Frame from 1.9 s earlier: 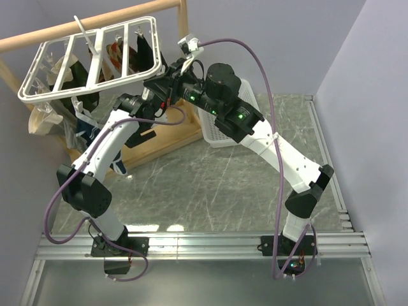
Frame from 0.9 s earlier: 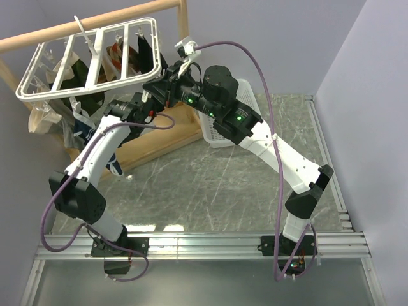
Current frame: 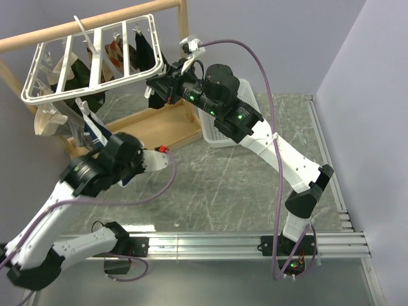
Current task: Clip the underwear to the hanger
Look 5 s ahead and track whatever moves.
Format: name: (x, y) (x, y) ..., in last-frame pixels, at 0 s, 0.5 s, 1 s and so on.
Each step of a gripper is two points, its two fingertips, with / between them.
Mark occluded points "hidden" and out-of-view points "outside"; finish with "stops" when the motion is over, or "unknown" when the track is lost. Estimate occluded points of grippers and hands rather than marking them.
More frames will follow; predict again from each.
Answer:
navy underwear with white trim: (110, 149) (119, 145) (124, 141) (124, 137) (128, 136) (129, 136) (116, 138) (108, 138) (102, 139) (99, 140) (98, 140)
robot's left gripper: (131, 157)/(131, 157) (130, 138)/(130, 138) (143, 131)/(143, 131) (151, 131)/(151, 131) (154, 126)/(154, 126) (157, 130)/(157, 130) (149, 149)/(149, 153) (141, 155)/(142, 164) (136, 137)/(137, 161) (127, 126)/(129, 150) (118, 122)/(122, 145)
robot's right gripper: (149, 80)/(150, 80) (148, 87)/(148, 86) (146, 89)/(146, 88) (147, 91)/(148, 90) (145, 94)/(146, 94) (145, 95)/(145, 94) (144, 93)/(145, 92) stops

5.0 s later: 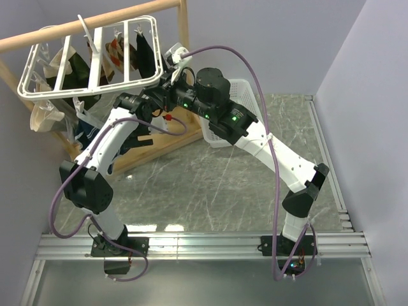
navy underwear with white trim: (98, 140) (96, 140) (98, 140) (102, 139) (116, 131) (123, 129) (119, 126) (124, 126) (124, 126) (127, 124) (127, 123)
robot's left gripper: (118, 122)/(122, 145) (113, 133)/(115, 145) (123, 147)/(123, 147) (126, 148)/(126, 148) (141, 115)/(141, 115) (141, 112)/(141, 112) (133, 109)/(133, 109) (134, 106)/(134, 106) (136, 106)/(136, 106) (138, 102)/(138, 102) (140, 101)/(140, 101)

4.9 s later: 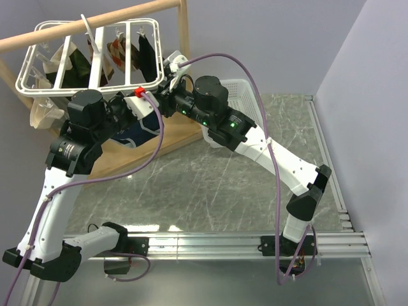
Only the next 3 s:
robot's left gripper: (139, 101)/(139, 101) (140, 101)/(140, 101) (140, 101)/(140, 101) (138, 100)/(139, 102) (125, 93)/(144, 111) (109, 116)/(136, 133) (113, 145)/(137, 157)
robot's right gripper: (145, 96)/(147, 94) (144, 97)/(148, 93) (141, 102)/(151, 93) (145, 108)/(159, 95) (168, 117)/(184, 100) (206, 122)/(225, 106) (256, 143)/(279, 131)

